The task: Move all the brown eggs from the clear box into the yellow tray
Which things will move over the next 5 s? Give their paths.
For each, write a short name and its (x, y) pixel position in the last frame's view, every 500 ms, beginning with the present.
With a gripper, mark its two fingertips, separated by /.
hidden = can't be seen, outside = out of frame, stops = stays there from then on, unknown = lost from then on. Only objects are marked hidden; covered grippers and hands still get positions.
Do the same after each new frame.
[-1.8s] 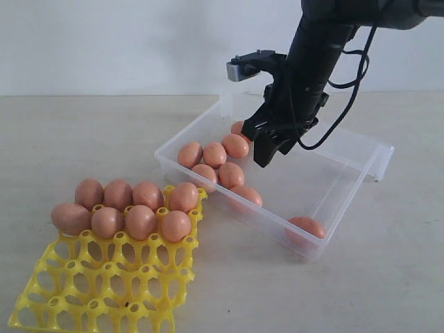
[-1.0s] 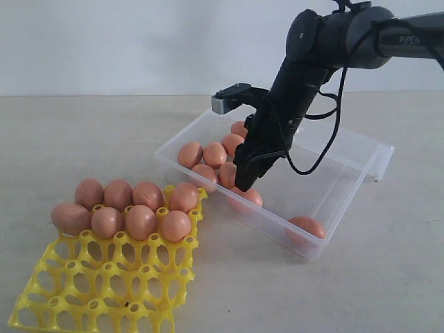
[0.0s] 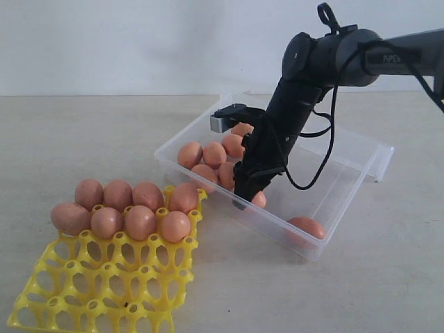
brown egg: (250, 198) (250, 198) (257, 145) (146, 80) (33, 182) (55, 218) (39, 225) (43, 241) (50, 244) (55, 248) (60, 251)
brown egg: (231, 176) (232, 175) (238, 169) (239, 166) hidden hidden hidden hidden hidden hidden (230, 190)
robot's right gripper: (238, 206)/(252, 192) (237, 207)/(253, 197) (253, 164)/(282, 161) (122, 82)/(164, 81) (5, 191)/(45, 179) (39, 228)/(74, 217) (19, 238)/(56, 225) (29, 255)/(62, 234) (31, 259)/(67, 232) (28, 253)/(64, 226) (43, 185)/(67, 168)

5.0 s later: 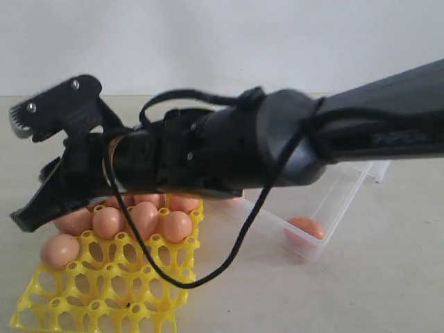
brown egg: (230, 190) (230, 190) (230, 190) (230, 190) (230, 190) (231, 192) (233, 191) (232, 181) (248, 156) (261, 115) (229, 88)
robot's right gripper: (43, 185)/(67, 168) (260, 101)/(260, 101) (286, 189)/(287, 189) (253, 154)/(277, 147) (233, 169)/(263, 165) (213, 182)/(242, 184) (217, 192)/(242, 194) (215, 180)/(240, 185) (230, 156)/(256, 156) (249, 95)/(281, 94) (224, 88)/(261, 89)

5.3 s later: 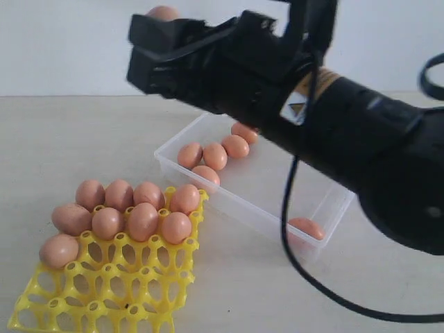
brown egg: (164, 24) (79, 201) (84, 233) (87, 230) hidden hidden (95, 252) stops
robot's right gripper: (126, 32)/(171, 35) (48, 211)/(84, 199) (63, 241)/(98, 225) (70, 235)/(104, 222) (68, 247)/(100, 227) (65, 249)/(102, 225) (55, 243)/(93, 220) (194, 146)/(194, 146) (249, 134)/(249, 134) (232, 153)/(237, 149) (224, 148)/(245, 125)

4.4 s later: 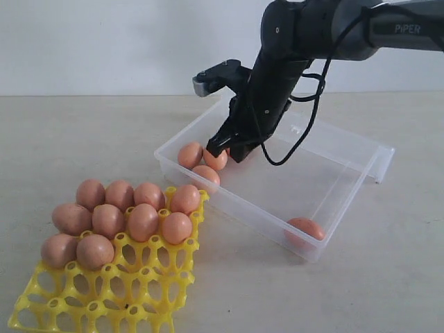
brown egg: (235, 146) (235, 145) (234, 144) (234, 144) (234, 143) (232, 142) hidden (266, 115) (259, 44) hidden (43, 107)
brown egg: hidden hidden (238, 123) (220, 130) (218, 133) (219, 132) (223, 135) (225, 141) (224, 142) (224, 142) hidden
robot's right gripper: (237, 158)/(238, 158) (221, 142)/(243, 120) (236, 151)/(257, 130) (236, 160)/(252, 135) (241, 157)/(245, 132) (233, 156)/(242, 135) (236, 157)/(254, 142) (263, 131)/(291, 119) (219, 71)/(256, 59) outside (3, 147)/(52, 139)

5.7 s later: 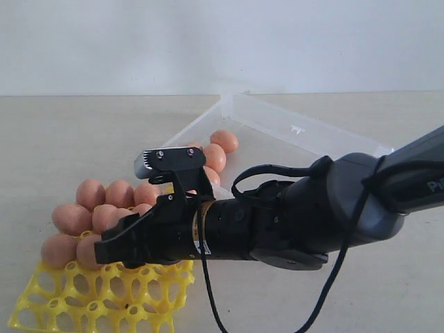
brown egg: (123, 225) (126, 232) (126, 232) (123, 240) (121, 247) (124, 252) (129, 255) stops
robot's right gripper: (106, 240)/(139, 230) (112, 249)/(143, 233) (112, 250)/(143, 233) (109, 255)/(141, 237) (102, 263)/(141, 239) (95, 249)/(135, 224) (110, 157)/(112, 156) (271, 118)/(271, 118) (250, 116)/(258, 113) (235, 120)/(255, 105) (218, 130)/(235, 114)

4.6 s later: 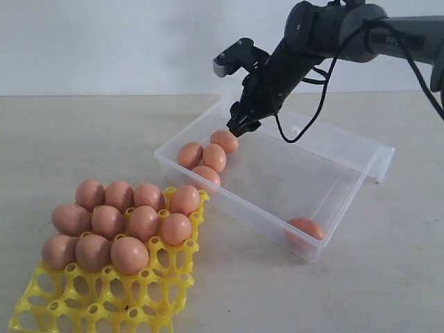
brown egg: (224, 142) (225, 138) (226, 135) (227, 133) hidden (289, 100) (224, 98) (152, 155) (155, 211) (156, 224) (155, 230)
robot's right gripper: (235, 130)/(253, 114) (218, 135)/(235, 119) (222, 142)/(237, 128) (222, 145)/(239, 134) (238, 134)/(259, 125) (288, 118)/(319, 111) (186, 96)/(216, 92) (124, 172)/(151, 156) (148, 235)/(173, 216) (144, 242)/(169, 228) (146, 241)/(171, 230)

